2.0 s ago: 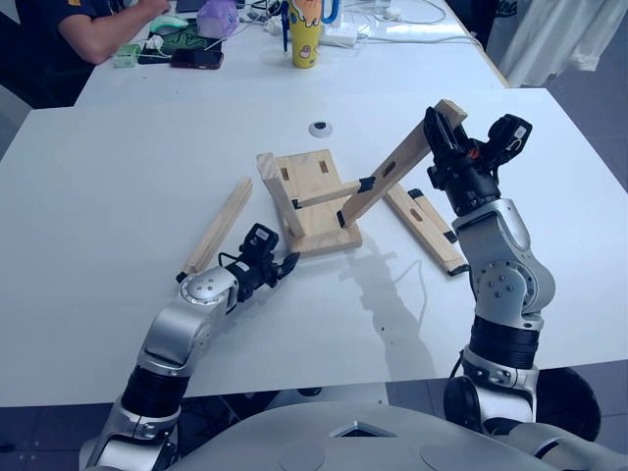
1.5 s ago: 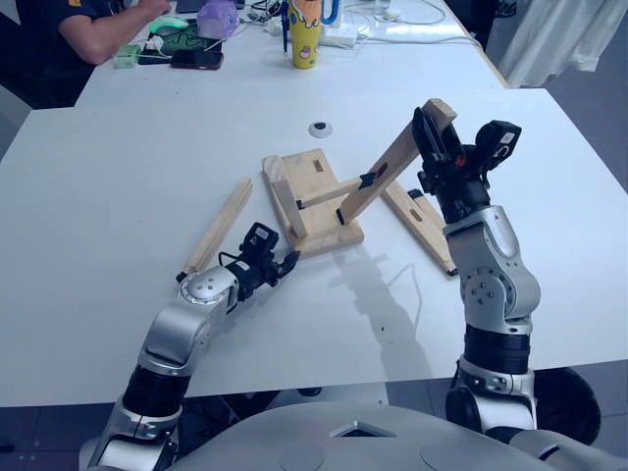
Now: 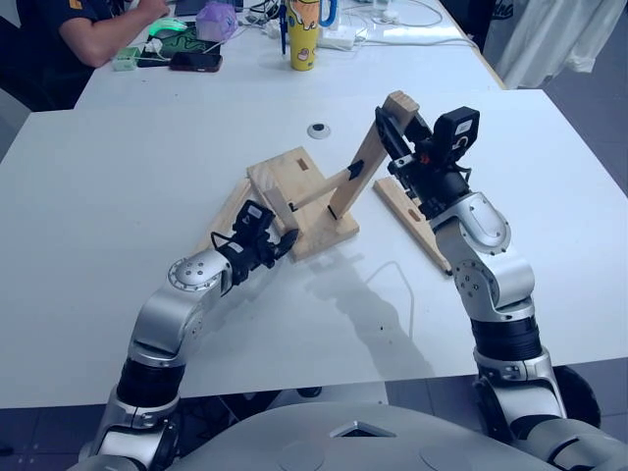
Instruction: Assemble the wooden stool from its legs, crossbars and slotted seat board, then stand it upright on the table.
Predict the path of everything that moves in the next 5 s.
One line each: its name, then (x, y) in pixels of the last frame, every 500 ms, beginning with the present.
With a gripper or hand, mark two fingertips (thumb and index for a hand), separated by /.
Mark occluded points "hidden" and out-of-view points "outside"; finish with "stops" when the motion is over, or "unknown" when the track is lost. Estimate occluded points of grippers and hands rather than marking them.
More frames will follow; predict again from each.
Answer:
partly assembled wooden stool: (323, 185) (326, 186) (327, 186) (330, 185) (337, 183) (343, 179) (346, 178) (341, 177) (337, 178) (335, 179) (346, 174)
left gripper: (275, 218)/(298, 231) (220, 214)/(246, 229) (208, 211)/(222, 222) (252, 193)/(257, 198) (280, 177)/(284, 180) (287, 170)/(290, 173) (290, 166)/(293, 169) (211, 227)/(214, 230) (278, 206)/(282, 209) (286, 194)/(290, 197) (267, 176)/(270, 179)
right gripper: (378, 107)/(407, 107) (386, 110)/(415, 110) (390, 111)/(419, 111) (395, 110)/(424, 110) (402, 109)/(431, 109) (409, 108)/(438, 108) (411, 106)/(442, 106) (403, 106)/(434, 106) (398, 106)/(429, 106) (395, 106)/(426, 106) (411, 104)/(442, 105)

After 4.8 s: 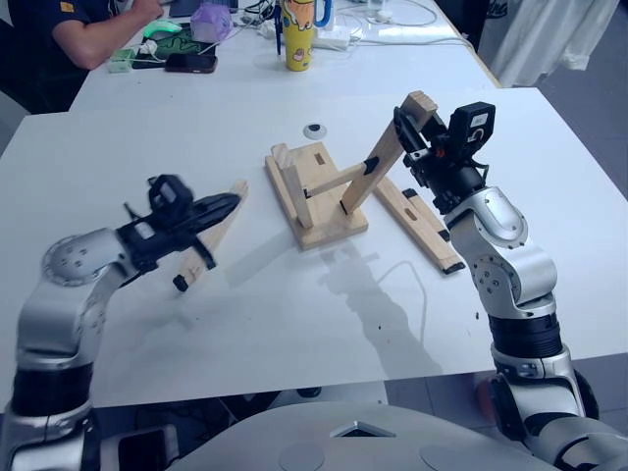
partly assembled wooden stool: (335, 179) (364, 167) (358, 168) (351, 170) (344, 172) (337, 174) (332, 177) (334, 177) (337, 178) (341, 173) (337, 168)
left gripper: (237, 194)/(241, 197) (310, 148)/(314, 152) (303, 145)/(308, 150) (296, 142)/(302, 149) (289, 139)/(295, 147) (275, 132)/(280, 138) (263, 127)/(266, 131) (261, 127)/(264, 131) (258, 128)/(261, 131) (255, 120)/(258, 124) (252, 118)/(255, 121)
right gripper: (395, 107)/(426, 107) (435, 99)/(465, 101) (425, 99)/(453, 100) (414, 100)/(442, 100) (404, 100)/(430, 99) (376, 155)/(395, 152) (353, 199)/(368, 194) outside outside (377, 51)/(391, 47) outside

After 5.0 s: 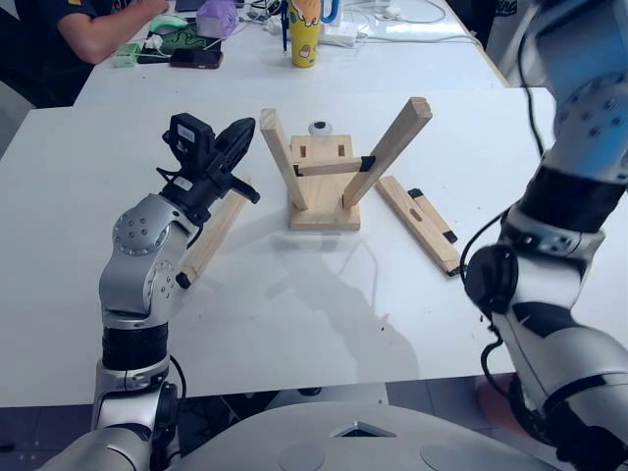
partly assembled wooden stool: (337, 168) (335, 168) (328, 165) (324, 164) (321, 162) (310, 160) (309, 160) (293, 156) (256, 145) (242, 141) (237, 141)
slotted wooden leg: (216, 232) (216, 232) (216, 232) (216, 232) (216, 232) (216, 232) hidden hidden (198, 225) stops
left gripper: (252, 118)/(255, 121) (245, 120)/(248, 123) (241, 114)/(244, 117) (215, 114)/(219, 117) (243, 108)/(247, 112) (246, 139)/(250, 143) (281, 160)/(285, 163) (278, 163)/(283, 166) (219, 138)/(225, 141) (241, 162)/(254, 172) (250, 129)/(272, 135)
right gripper: outside outside (430, 31)/(439, 33) (455, 80)/(464, 80) (380, 149)/(388, 146) (361, 173)/(368, 171) (379, 172)/(386, 170) (389, 172)/(395, 170) (384, 172)/(391, 170) (393, 169)/(400, 167) (399, 164)/(406, 162)

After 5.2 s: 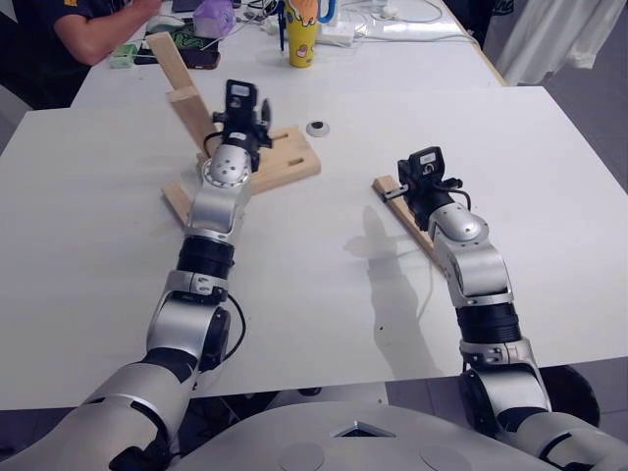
partly assembled wooden stool: (233, 140) (94, 196) (128, 172) (161, 148) (179, 137) (198, 144) (228, 172) (239, 187) stops
slotted wooden leg: (196, 227) (47, 323) (29, 327) (10, 331) (3, 333) stops
short black-tipped wooden crossbar: hidden hidden hidden hidden hidden (435, 217) (435, 217) (434, 216) (433, 216) (433, 216) (439, 204)
left gripper: (241, 98)/(267, 98) (103, 138)/(129, 138) (108, 162)/(130, 163) (112, 186)/(132, 188) (127, 194)/(148, 199) (194, 201)/(213, 210) (261, 223)/(277, 236) (269, 219)/(287, 232) (254, 215)/(272, 226) (243, 217)/(262, 227) (203, 201)/(225, 209)
right gripper: (398, 162)/(405, 160) (403, 159)/(410, 158) (405, 162)/(412, 160) (407, 165)/(413, 163) (408, 162)/(415, 160) (428, 151)/(435, 149) (444, 141)/(451, 139) (443, 163)/(447, 171) (432, 198)/(436, 208) (425, 214)/(436, 213) (430, 205)/(446, 199)
human hand: (154, 3)/(162, 8) (178, 1)/(185, 4) (170, 1)/(178, 5) (162, 2)/(170, 6) (161, 2)/(169, 6) stops

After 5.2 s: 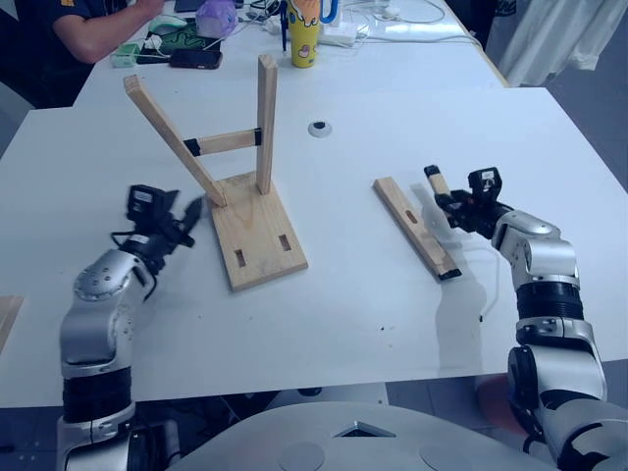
partly assembled wooden stool: (238, 187) (238, 187) (244, 186) (254, 184) stops
slotted wooden leg: (3, 333) (3, 335) (90, 275) (182, 249) stops
short black-tipped wooden crossbar: (444, 196) (465, 179) (463, 174) (453, 161) (407, 142) (361, 124) (330, 113) (323, 118) (285, 133) (234, 166) (180, 203)
left gripper: (179, 190)/(203, 197) (0, 319)/(18, 328) (92, 238)/(109, 231) (177, 209)/(190, 202) (230, 157)/(243, 155) (283, 106)/(295, 107) (306, 65)/(315, 69) (291, 69)/(302, 79) (255, 88)/(266, 97) (210, 125)/(219, 134) (162, 166)/(170, 174)
right gripper: (435, 197)/(450, 192) (455, 181)/(473, 178) (453, 175)/(472, 172) (444, 163)/(462, 159) (397, 150)/(415, 139) (350, 136)/(369, 119) (320, 131)/(339, 108) (328, 123)/(347, 102) (367, 84)/(386, 69) (394, 112)/(408, 103) (418, 156)/(425, 155)

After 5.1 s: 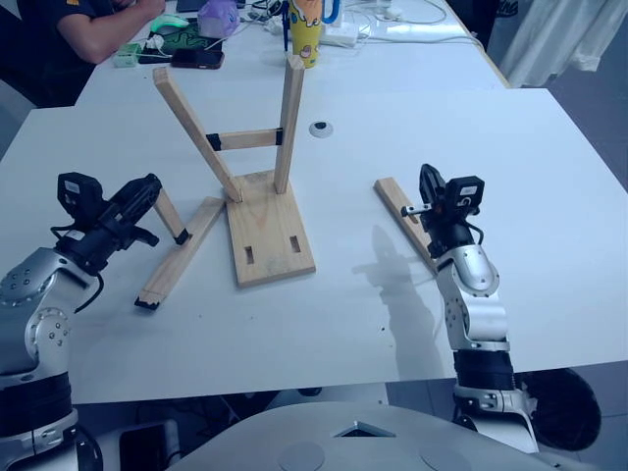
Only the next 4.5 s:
short black-tipped wooden crossbar: (169, 210) (171, 217) (170, 210) (167, 212) (166, 214) (169, 215) (169, 224) (169, 227) (171, 224) (173, 223)
left gripper: (152, 174)/(160, 183) (154, 184)/(163, 191) (152, 176)/(161, 184) (150, 179)/(159, 187) (148, 180)/(157, 188) (154, 183)/(162, 191) (154, 196)/(163, 203) (143, 177)/(155, 183) (127, 131)/(143, 136) (118, 103)/(135, 108)
right gripper: (423, 165)/(429, 165) (421, 152)/(427, 152) stops

